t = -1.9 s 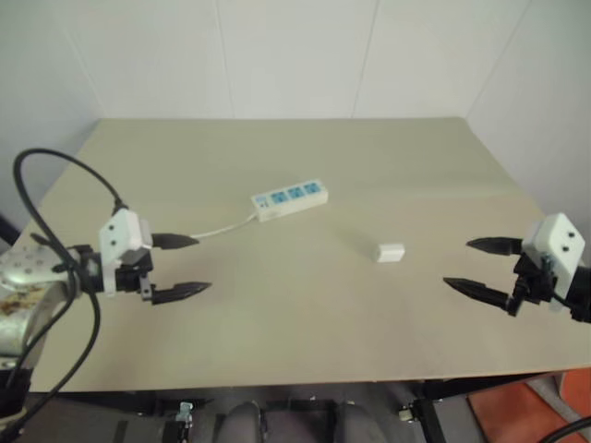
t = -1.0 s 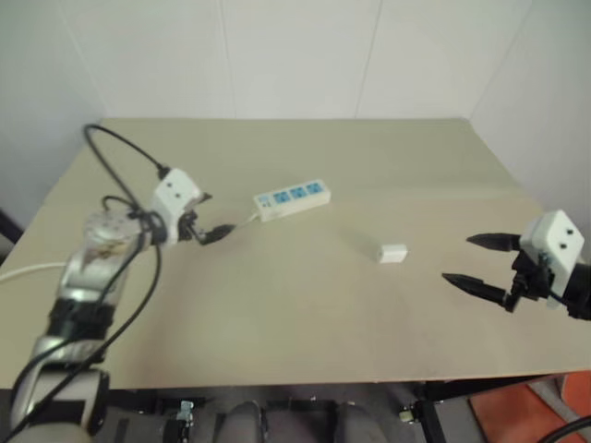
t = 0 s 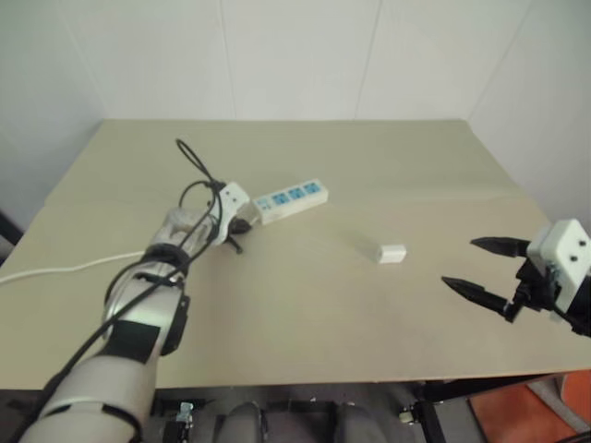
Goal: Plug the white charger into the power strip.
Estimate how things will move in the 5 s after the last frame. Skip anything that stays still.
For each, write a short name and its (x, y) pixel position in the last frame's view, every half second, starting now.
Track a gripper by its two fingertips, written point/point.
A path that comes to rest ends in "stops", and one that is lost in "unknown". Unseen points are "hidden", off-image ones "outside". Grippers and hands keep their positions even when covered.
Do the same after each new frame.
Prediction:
white power strip with blue sockets: (291, 202) (313, 253) (312, 256) (312, 256) (312, 256) (313, 257) (314, 258) (321, 293) (321, 299) stops
white charger: (392, 253) (392, 253) (392, 253) (392, 253) (392, 253) (392, 253) (392, 253) (392, 253) (392, 253) (390, 253) (381, 246)
left gripper: (246, 221)/(251, 227) (261, 276)/(267, 293) (249, 241)/(257, 276) (290, 243)/(303, 274) (287, 244)/(301, 274) (286, 247)/(300, 276) (285, 251)/(299, 278) (290, 276)/(297, 310) (290, 280)/(296, 316) stops
right gripper: (470, 242)/(440, 277) (458, 247)/(432, 282) (456, 249)/(431, 285) (452, 241)/(427, 277) (448, 244)/(423, 281) (448, 241)/(423, 279) (449, 238)/(424, 276) (411, 229)/(402, 266) (386, 236)/(387, 271) (375, 245)/(376, 267) (366, 241)/(368, 256)

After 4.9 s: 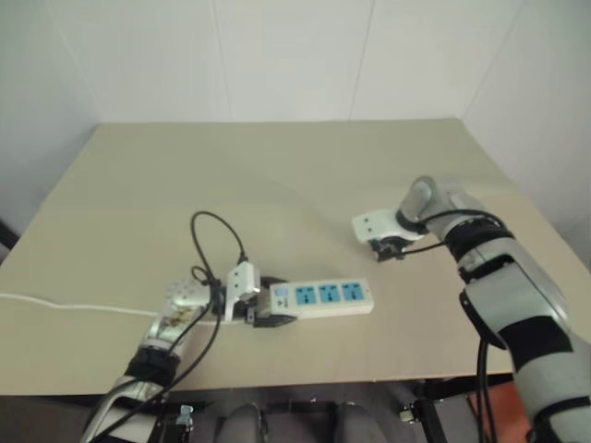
white charger: (390, 249) (346, 232) (315, 250) (304, 271) (300, 276) (300, 278) (307, 281) stops
left gripper: (290, 282)/(298, 317) (291, 281)/(298, 316) (290, 280)/(296, 315) (287, 280)/(294, 315) (286, 280)/(294, 315) (287, 280)/(294, 315) (289, 280)/(296, 316) (289, 281)/(296, 316) (288, 281)/(295, 316) (283, 279)/(286, 317) (268, 277)/(265, 318)
right gripper: (375, 246)/(377, 261) (332, 220)/(331, 234) (303, 234)/(300, 247) (294, 255)/(290, 269) (289, 262)/(286, 276) (290, 265)/(287, 279) (297, 268)/(295, 283) (299, 268)/(296, 291) (298, 266)/(296, 299) (300, 266)/(298, 303) (350, 255)/(346, 293)

